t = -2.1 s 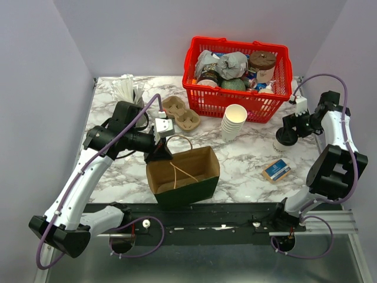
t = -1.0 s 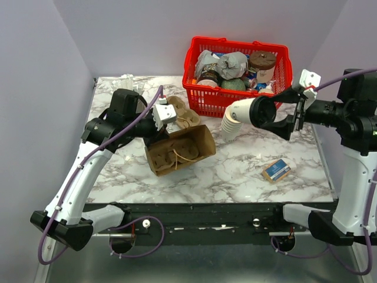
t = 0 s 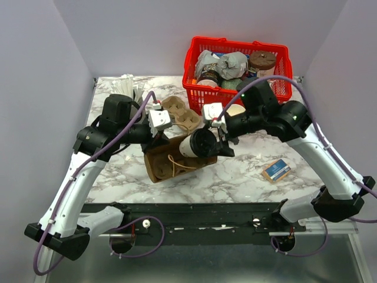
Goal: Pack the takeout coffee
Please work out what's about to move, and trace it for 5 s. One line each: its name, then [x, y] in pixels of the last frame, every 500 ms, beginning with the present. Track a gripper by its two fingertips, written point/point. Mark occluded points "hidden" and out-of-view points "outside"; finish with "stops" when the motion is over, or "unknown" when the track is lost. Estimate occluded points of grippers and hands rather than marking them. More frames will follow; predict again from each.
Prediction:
green paper bag: [180, 157] [178, 166] [180, 169] [184, 171] [187, 172] [187, 171] [187, 168] [184, 163] [183, 162] [182, 167] [183, 172]
white coffee cup with black lid: [198, 144] [188, 156] [187, 165] hidden hidden hidden hidden hidden hidden hidden hidden
brown pulp cup carrier: [176, 165] [176, 172] [178, 176] hidden hidden hidden hidden hidden hidden hidden hidden
robot's left gripper: [170, 142]/[170, 142] [169, 153]/[169, 153] [171, 159]/[171, 159] [170, 166]/[170, 166] [167, 150]/[170, 160] [154, 165]/[158, 183] [168, 174]/[169, 188] [167, 175]/[167, 194] [169, 171]/[169, 181] [169, 195]/[169, 195] [170, 195]/[170, 195]
robot's right gripper: [207, 154]/[203, 130] [199, 163]/[192, 140] [197, 178]/[186, 158] [199, 181]/[186, 162] [199, 180]/[187, 160] [198, 179]/[189, 158] [199, 181]/[191, 160] [195, 175]/[189, 154] [192, 173]/[187, 152] [193, 173]/[188, 152] [197, 183]/[187, 162]

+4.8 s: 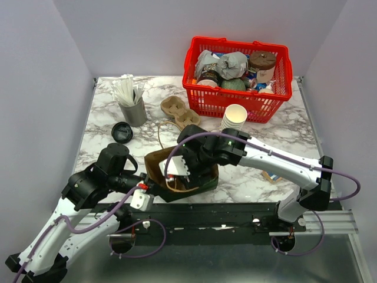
green paper bag: [181, 172] [187, 173] [190, 174] [192, 176] [191, 172] [191, 174] [193, 176] [193, 174] [193, 170] stops
robot's left gripper: [170, 193]/[170, 193] [170, 176]/[167, 190] [165, 146]/[171, 163] [173, 152]/[176, 161] [178, 155]/[178, 155] [176, 163]/[176, 163] [179, 167]/[179, 167] [180, 168]/[180, 168] [178, 161]/[178, 161] [176, 153]/[176, 153] [176, 160]/[176, 160]
robot's right gripper: [195, 181]/[186, 160] [199, 182]/[190, 161] [206, 183]/[196, 163] [206, 182]/[197, 162] [207, 181]/[198, 160] [204, 179]/[196, 159] [206, 178]/[199, 158] [205, 175]/[197, 156] stops

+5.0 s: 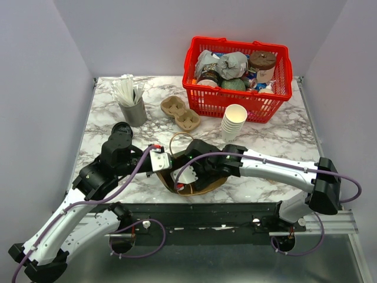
green paper bag: [191, 172] [191, 170] [193, 169] [194, 169] [195, 169] [196, 169] [198, 168] [201, 161] [204, 153] [203, 150] [206, 149]
robot's left gripper: [176, 160]/[176, 160] [175, 161]/[175, 161] [176, 160]/[176, 160] [176, 160]/[176, 160] [177, 159]/[177, 159] [178, 158]/[178, 158] [178, 152]/[179, 158] [177, 144]/[180, 156] [176, 137]/[180, 149] [172, 125]/[178, 136] [173, 126]/[178, 136]
robot's right gripper: [205, 174]/[196, 156] [203, 174]/[195, 156] [204, 172]/[196, 154] [206, 173]/[198, 154] [208, 175]/[199, 155] [209, 177]/[200, 157] [210, 178]/[202, 157] [213, 177]/[207, 156] [213, 168]/[209, 147] [211, 166]/[208, 145] [214, 165]/[211, 145]

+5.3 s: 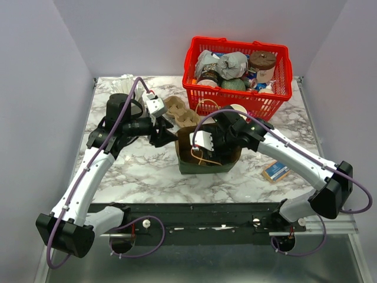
green paper bag: [208, 150] [208, 150] [208, 150] [207, 151] [207, 157] [206, 155] [207, 156] [202, 157] [191, 155] [186, 151] [182, 147]
white coffee cup with black lid: hidden hidden hidden [217, 157] [217, 161] [217, 161] [217, 161] [210, 160] [200, 156] [196, 153] [195, 150]
brown pulp cup carrier: hidden hidden hidden hidden hidden hidden hidden [196, 167] [185, 163] [182, 160] [183, 159]
robot's left gripper: [174, 126]/[179, 137] [176, 125]/[181, 136] [179, 121]/[183, 132] [188, 113]/[192, 124] [190, 114]/[194, 126] [185, 117]/[190, 132] [194, 132]/[194, 134] [189, 135]/[189, 135] [179, 142]/[179, 142] [176, 143]/[176, 143] [174, 125]/[179, 137]
robot's right gripper: [215, 162]/[212, 141] [215, 162]/[212, 142] [210, 152]/[208, 129] [213, 139]/[215, 115] [217, 129]/[225, 103] [233, 118]/[248, 96] [234, 126]/[248, 104] [231, 131]/[244, 110] [230, 137]/[242, 117] [224, 130]/[236, 108] [219, 129]/[230, 108]

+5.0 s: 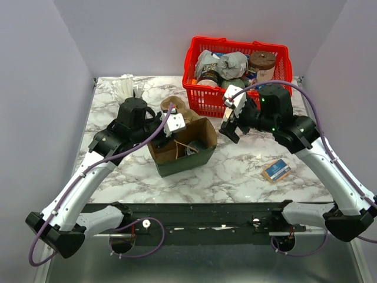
white wrapped straw: [127, 96] hidden [127, 96] [127, 96] [128, 97] [129, 98] [128, 88] [129, 81] [140, 119] [154, 140] [188, 136]
robot's left gripper: [175, 127]/[179, 137] [147, 85]/[161, 99] [131, 77]/[142, 81] [124, 75]/[133, 82] [129, 83]/[135, 89] [136, 88]/[136, 88] [130, 75]/[130, 75] [123, 67]/[123, 67] [135, 118]/[135, 118] [134, 110]/[142, 122] [112, 67]/[132, 82]
robot's right gripper: [219, 130]/[230, 108] [213, 118]/[224, 97] [214, 104]/[226, 87] [211, 103]/[223, 88] [210, 101]/[222, 86] [211, 103]/[223, 87] [212, 104]/[224, 88] [214, 105]/[227, 89] [222, 110]/[236, 93] [227, 111]/[241, 94] [238, 81]/[260, 70]

